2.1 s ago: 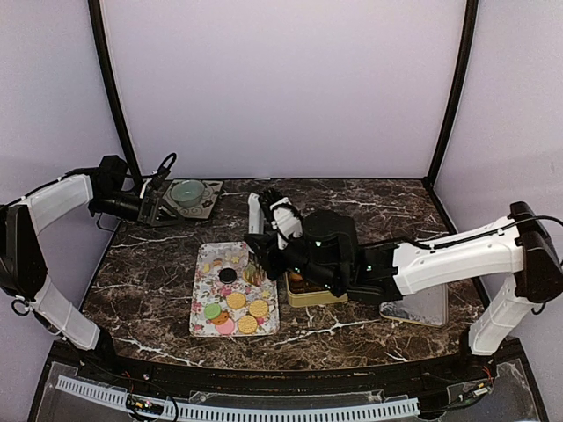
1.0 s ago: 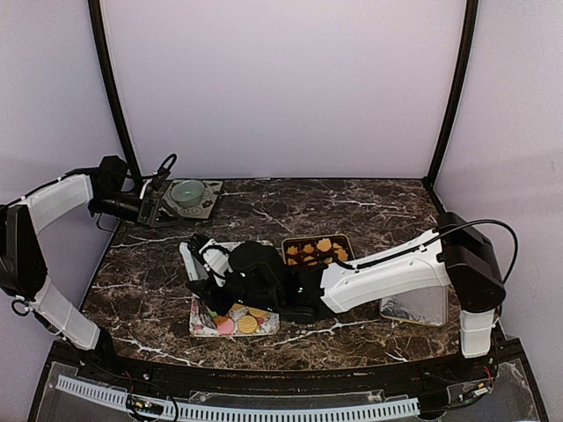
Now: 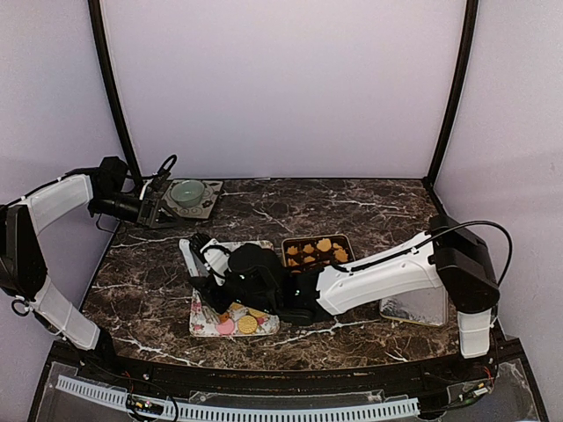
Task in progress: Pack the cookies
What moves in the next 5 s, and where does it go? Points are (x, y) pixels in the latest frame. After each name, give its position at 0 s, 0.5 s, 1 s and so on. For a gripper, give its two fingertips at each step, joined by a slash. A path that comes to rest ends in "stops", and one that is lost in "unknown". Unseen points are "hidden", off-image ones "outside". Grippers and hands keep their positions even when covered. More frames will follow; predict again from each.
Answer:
white-handled tongs: (196, 279) (195, 277) (194, 275) (197, 262) (272, 229) (315, 223) (332, 226) (335, 224) (339, 224) (337, 223) (335, 223)
green round cookie: (212, 311) (213, 310) (214, 309) (214, 300) (279, 270) (317, 263) (332, 267) stops
robot's right gripper: (190, 280)/(203, 268) (182, 266)/(196, 253) (185, 277)/(198, 264) (189, 267)/(200, 257) (258, 218)/(272, 211) (319, 222)/(332, 217) (323, 222)/(338, 217) (323, 219)/(339, 214) (332, 218)/(342, 215) (330, 220)/(337, 217) (330, 215)/(337, 212)

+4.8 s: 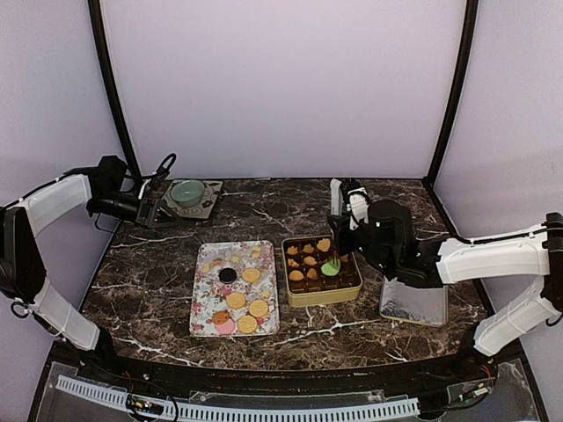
white-handled tongs: (336, 222) (334, 223) (306, 238) (246, 254) (231, 268) (212, 270) (208, 270) (208, 270) (208, 270) (210, 267) (210, 226)
robot's left gripper: (174, 223)/(182, 222) (174, 223)/(182, 222) (174, 223)/(182, 222) (173, 224)/(182, 222) (173, 224)/(182, 222) (173, 225)/(182, 223) (175, 239)/(185, 236) (169, 242)/(181, 242) (168, 244)/(180, 243) (168, 244)/(180, 243) (170, 235)/(178, 233)
robot's right gripper: (329, 217)/(337, 215) (327, 215)/(335, 212) (297, 236)/(304, 232) (234, 252)/(241, 247) (225, 273)/(244, 258) (208, 250)/(224, 239) (216, 238)/(228, 230) (229, 271)/(236, 265) (231, 270)/(234, 266) (235, 270)/(236, 270) (238, 235)/(238, 234)

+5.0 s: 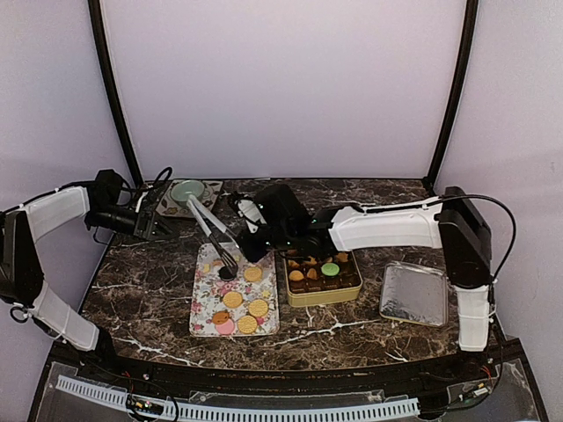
white-handled tongs: (212, 230) (194, 186) (185, 174) (184, 172) (180, 180) (187, 198) (191, 205) (194, 207) stops
robot's left gripper: (170, 236)/(178, 234) (182, 222)/(175, 217) (189, 215)/(179, 210) (185, 208)/(181, 206) (185, 211)/(184, 210) (186, 237)/(186, 237) (188, 252)/(188, 253) (190, 252)/(189, 253) stops
robot's right gripper: (239, 240)/(239, 240) (210, 205)/(210, 205) (197, 197)/(197, 197) (193, 197)/(193, 197) (190, 199)/(200, 200) (216, 189)/(224, 188) (199, 206)/(201, 203) (191, 206)/(193, 205) (194, 211)/(193, 212) (194, 208)/(193, 210) (199, 191)/(200, 191)

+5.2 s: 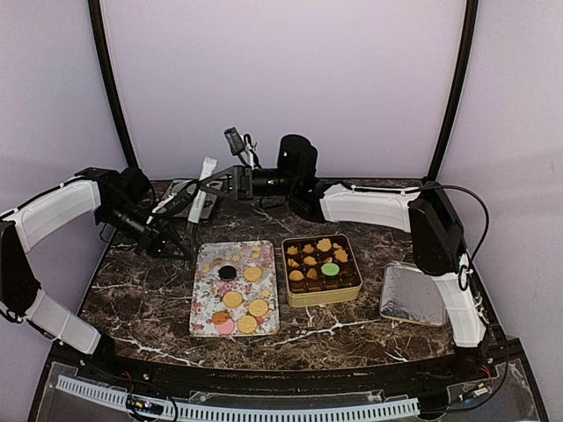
white-handled tongs: (196, 212) (195, 214) (195, 219) (204, 215) (223, 211) (233, 211) (227, 220) (222, 229) (218, 237) (218, 245) (214, 243)
robot's left gripper: (191, 256)/(190, 257) (189, 259)/(189, 260) (187, 263)/(186, 264) (190, 255)/(185, 265) (170, 219)/(175, 226) (168, 224)/(178, 227) (167, 224)/(179, 227) stops
robot's right gripper: (200, 188)/(201, 188) (194, 199)/(195, 199) (194, 212)/(196, 211) (198, 206)/(200, 205) (225, 186)/(231, 182) (235, 212)/(242, 208) (235, 230)/(243, 226) (223, 232)/(234, 226) (213, 235)/(228, 227) (214, 241)/(229, 232) (209, 239)/(223, 231)

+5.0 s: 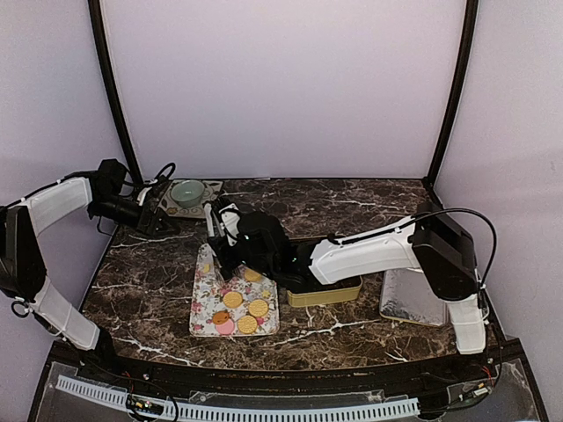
white-handled tongs: (215, 244) (212, 241) (216, 237) (226, 228) (241, 221) (282, 225) (323, 229) (350, 232) (352, 228) (353, 225) (353, 224)
black round cookie: (226, 273) (224, 274) (227, 270) (236, 259) (249, 252) (286, 258) (322, 264) (347, 268) stops
robot's right gripper: (210, 239)/(223, 231) (207, 235)/(221, 227) (211, 241)/(226, 232) (219, 238)/(227, 234) (244, 204)/(253, 200) (336, 220)/(345, 217) (350, 225)/(358, 222) (344, 229)/(354, 224) (346, 221)/(358, 216) stops

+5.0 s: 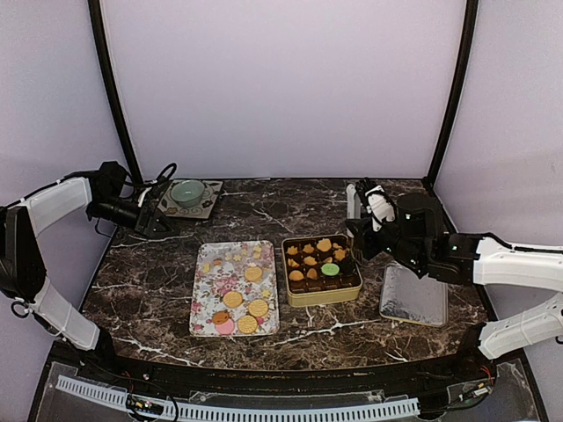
white-handled tongs: (355, 223) (345, 226) (343, 229) (329, 227) (281, 245) (205, 277) (198, 284) (203, 288) (208, 284) (256, 250) (292, 240)
brown chocolate chip cookie: (220, 317) (220, 317) (220, 317) (220, 317) (220, 317) (220, 317) (220, 317) (220, 316) (221, 309) (262, 276) (294, 269)
robot's right gripper: (347, 222)/(356, 217) (340, 226)/(348, 220) (338, 232)/(349, 222) (347, 209)/(357, 201) (277, 245)/(285, 236) (198, 280)/(206, 268) (192, 286)/(202, 272) (198, 293)/(208, 279) (203, 286)/(211, 274) (238, 253)/(248, 242) (293, 242)/(303, 233)

